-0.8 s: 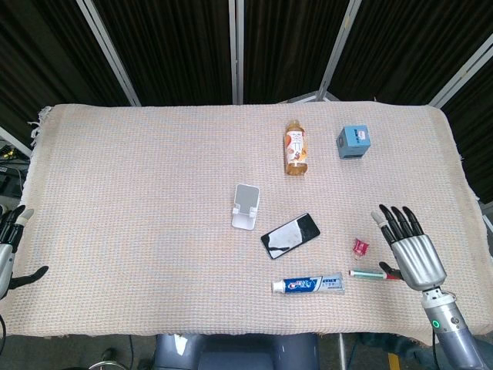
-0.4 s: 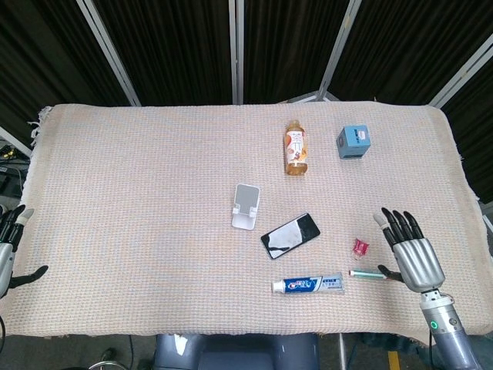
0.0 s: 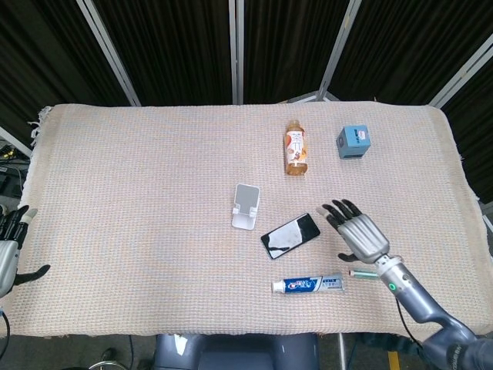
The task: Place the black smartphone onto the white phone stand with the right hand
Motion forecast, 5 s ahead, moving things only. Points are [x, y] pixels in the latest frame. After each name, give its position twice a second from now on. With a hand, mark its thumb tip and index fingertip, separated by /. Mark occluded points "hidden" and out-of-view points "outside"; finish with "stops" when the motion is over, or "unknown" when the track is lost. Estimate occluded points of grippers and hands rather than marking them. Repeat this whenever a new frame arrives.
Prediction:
black smartphone: [290, 236] [290, 236] [290, 236] [290, 237] [293, 224] [274, 202] [257, 186] [255, 189] [253, 187] [250, 185] [246, 183]
right robot hand: [339, 255]/[317, 209] [307, 253]/[282, 220] [296, 248]/[273, 224] [292, 247]/[272, 228] [294, 238]/[275, 220] [275, 218]/[251, 210] [260, 203]/[232, 202] [260, 204]/[232, 202] [259, 202]/[232, 201] [257, 201]/[230, 200] [256, 200]/[231, 199]

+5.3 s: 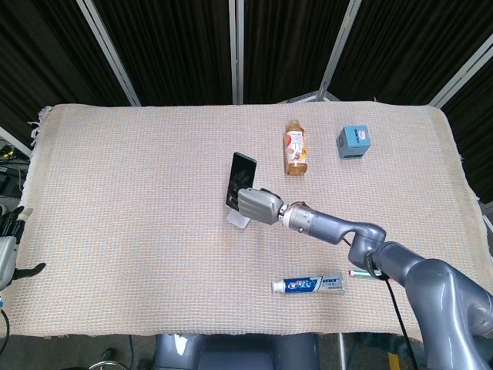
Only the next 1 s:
black smartphone: [241, 182] [249, 187] [251, 188]
right robot hand: [255, 199]/[233, 195] [263, 198]/[246, 190] [320, 202]/[296, 179]

